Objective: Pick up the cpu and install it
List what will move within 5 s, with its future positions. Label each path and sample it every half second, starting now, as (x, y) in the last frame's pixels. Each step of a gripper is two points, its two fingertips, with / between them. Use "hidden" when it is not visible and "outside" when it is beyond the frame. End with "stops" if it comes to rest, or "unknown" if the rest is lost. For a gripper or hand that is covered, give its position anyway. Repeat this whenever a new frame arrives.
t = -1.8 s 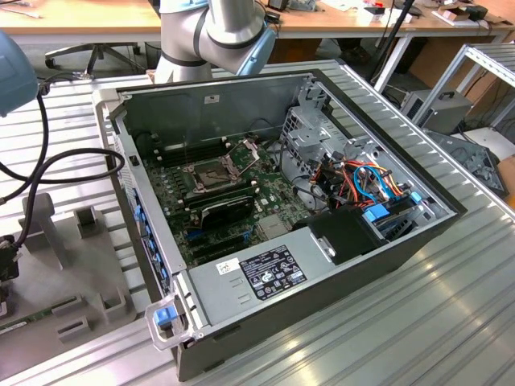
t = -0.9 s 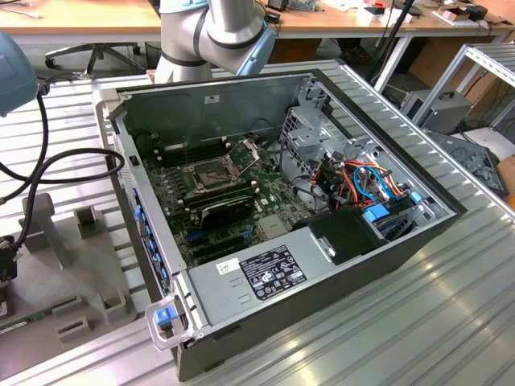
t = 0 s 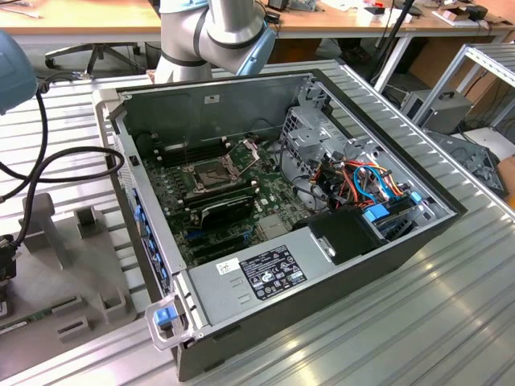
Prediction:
gripper: (5, 291)/outside (3, 288)/outside outside outside outside outside outside outside outside outside outside

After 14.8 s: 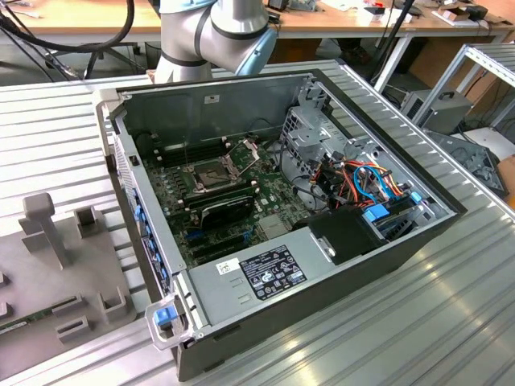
gripper: outside outside outside outside (13, 202)/outside (18, 200)/outside (20, 200)/outside (26, 199)/outside (31, 197)/outside (32, 197)/outside (36, 197)/outside

